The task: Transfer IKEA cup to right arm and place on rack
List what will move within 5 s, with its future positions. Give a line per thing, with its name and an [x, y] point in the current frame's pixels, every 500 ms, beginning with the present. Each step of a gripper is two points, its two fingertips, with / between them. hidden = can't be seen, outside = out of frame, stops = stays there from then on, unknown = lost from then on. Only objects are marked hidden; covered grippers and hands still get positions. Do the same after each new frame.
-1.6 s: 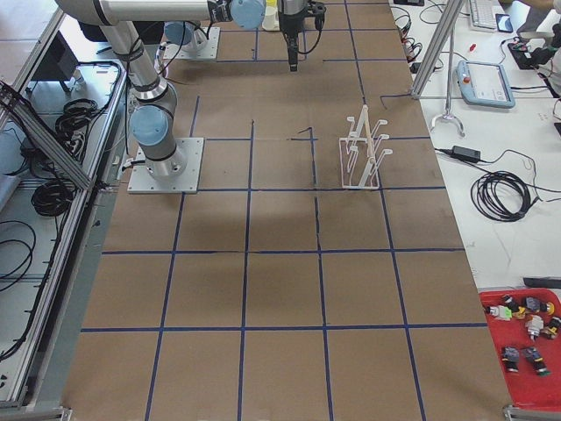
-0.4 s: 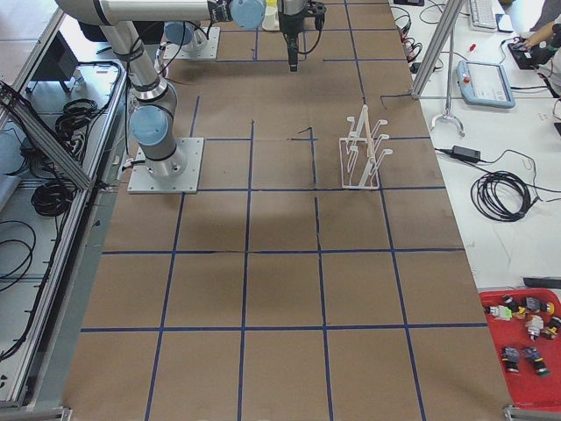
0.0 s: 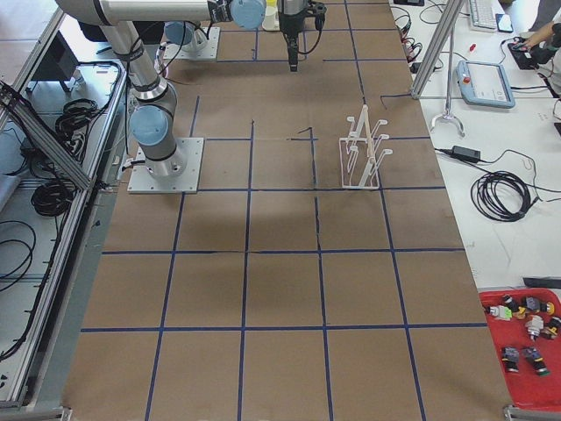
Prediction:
robot's left gripper: outside outside outside outside outside [297, 4]/[297, 13] [297, 14]/[297, 23] [298, 14]/[298, 23] [300, 17]/[300, 20] [305, 4]/[305, 4] outside
robot's right gripper: [294, 53]/[294, 71] [294, 53]/[294, 71] [294, 54]/[294, 71] [294, 54]/[294, 72] [294, 54]/[294, 72] [294, 54]/[294, 72] [291, 60]/[290, 78] [291, 65]/[289, 83] [313, 57]/[308, 78] [316, 46]/[310, 70] [313, 35]/[305, 60]

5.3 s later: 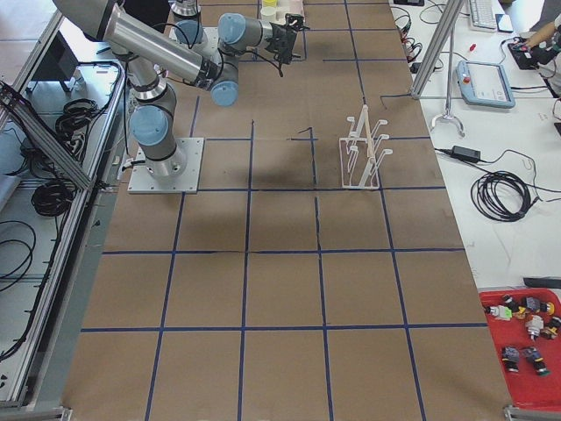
light blue cup: hidden hidden [345, 7] [332, 14] [315, 24] [304, 30] [303, 32] stops
robot's left gripper: outside outside [339, 4]/[339, 4] [331, 14]/[330, 14] [307, 24]/[306, 24] [294, 30]/[293, 30] stops
robot's right gripper: [309, 30]/[300, 55] [304, 22]/[294, 45] [299, 27]/[288, 46] [299, 30]/[287, 48] [297, 36]/[283, 53] [298, 35]/[284, 53] [300, 35]/[286, 53] [303, 33]/[289, 50] [308, 29]/[294, 47] [312, 29]/[297, 47] [312, 30]/[299, 46]

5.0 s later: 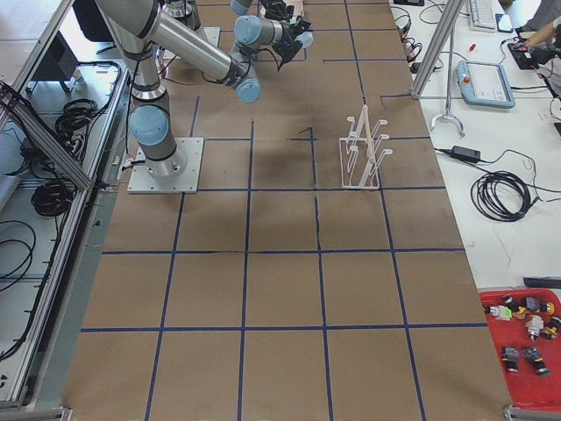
light blue cup: [303, 36] [303, 36] [303, 37] [316, 39] [333, 42] [359, 63] [385, 83] [408, 102] [401, 108] [394, 113] [390, 116]
robot's left gripper: [293, 30]/[293, 31] [295, 29]/[293, 29] [303, 24]/[288, 26] [311, 12]/[295, 16] [323, 0]/[315, 5] outside outside outside outside outside outside
robot's right gripper: [312, 30]/[299, 46] [311, 31]/[301, 44] [312, 31]/[301, 44] [318, 29]/[308, 43] [342, 34]/[334, 51] [374, 58]/[370, 78] [398, 77]/[398, 94] [415, 97]/[416, 111] [412, 111]/[411, 125] [401, 107]/[400, 121] [395, 111]/[394, 125]

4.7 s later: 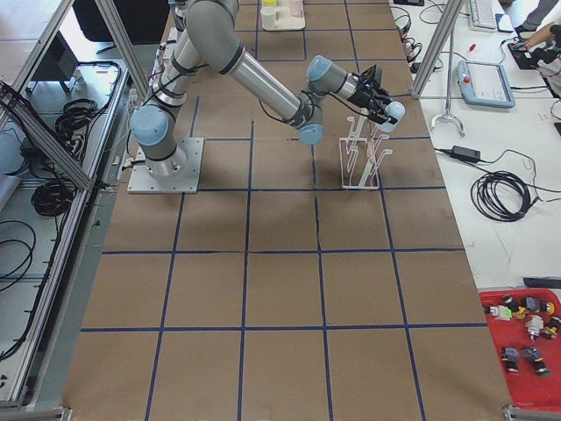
light blue cup: [391, 116] [388, 117] [386, 119] [383, 125] [380, 131] stops
white cup: [269, 17] [269, 17] [269, 17] [269, 17] [269, 17] hidden hidden hidden hidden hidden [334, 8]
robot's left gripper: outside outside/[269, 7] [269, 12]/[268, 22] [270, 16]/[269, 26] [270, 16]/[270, 24] [276, 16]/[276, 16] outside outside outside outside outside
robot's right gripper: [398, 109]/[397, 122] [394, 111]/[393, 125] [394, 109]/[393, 123] [393, 106]/[392, 123] [396, 90]/[395, 108] [383, 61]/[384, 81] [355, 31]/[355, 57] [344, 21]/[338, 48] [336, 27]/[327, 49] [331, 32]/[320, 51] [327, 35]/[314, 53]

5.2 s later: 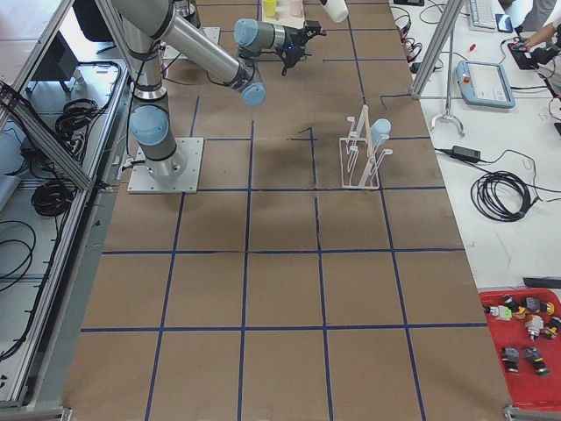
white cup: [334, 8] [323, 15] [316, 21] [316, 23] [317, 25] [317, 25] [318, 25] [318, 25] [318, 25] [331, 36] [349, 51]
robot's left gripper: [328, 6]/[327, 6] [311, 18]/[311, 18] [307, 20]/[307, 20] [307, 20]/[307, 20] [308, 20]/[307, 20] [308, 20]/[307, 20] [308, 20]/[307, 20] [310, 19]/[306, 19] [317, 14]/[298, 16] [323, 3]/[307, 5] [335, 2]/[327, 5]
robot's right gripper: [326, 36]/[312, 53] [326, 32]/[313, 50] [327, 27]/[313, 46] [325, 21]/[312, 40] [326, 19]/[312, 37] [328, 17]/[314, 36] [327, 19]/[315, 35] [327, 20]/[317, 33] [328, 20]/[318, 33] [336, 22]/[325, 35] [361, 37]/[352, 54]

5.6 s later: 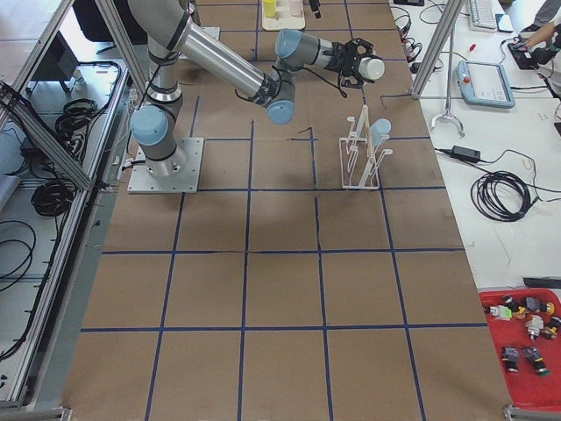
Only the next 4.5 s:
white cup: [371, 68] [382, 92] [394, 116] [403, 138] [397, 146] [390, 154] [386, 160] stops
robot's left gripper: [319, 10]/[320, 19] outside/[304, 1] outside stops
robot's right gripper: [381, 62]/[375, 82] [393, 90]/[389, 109] [408, 115]/[407, 131] [412, 130]/[412, 146] [409, 138]/[409, 153] [402, 142]/[400, 156] [400, 139]/[398, 159] [405, 128]/[403, 149] [401, 108]/[399, 129] [373, 82]/[373, 101]

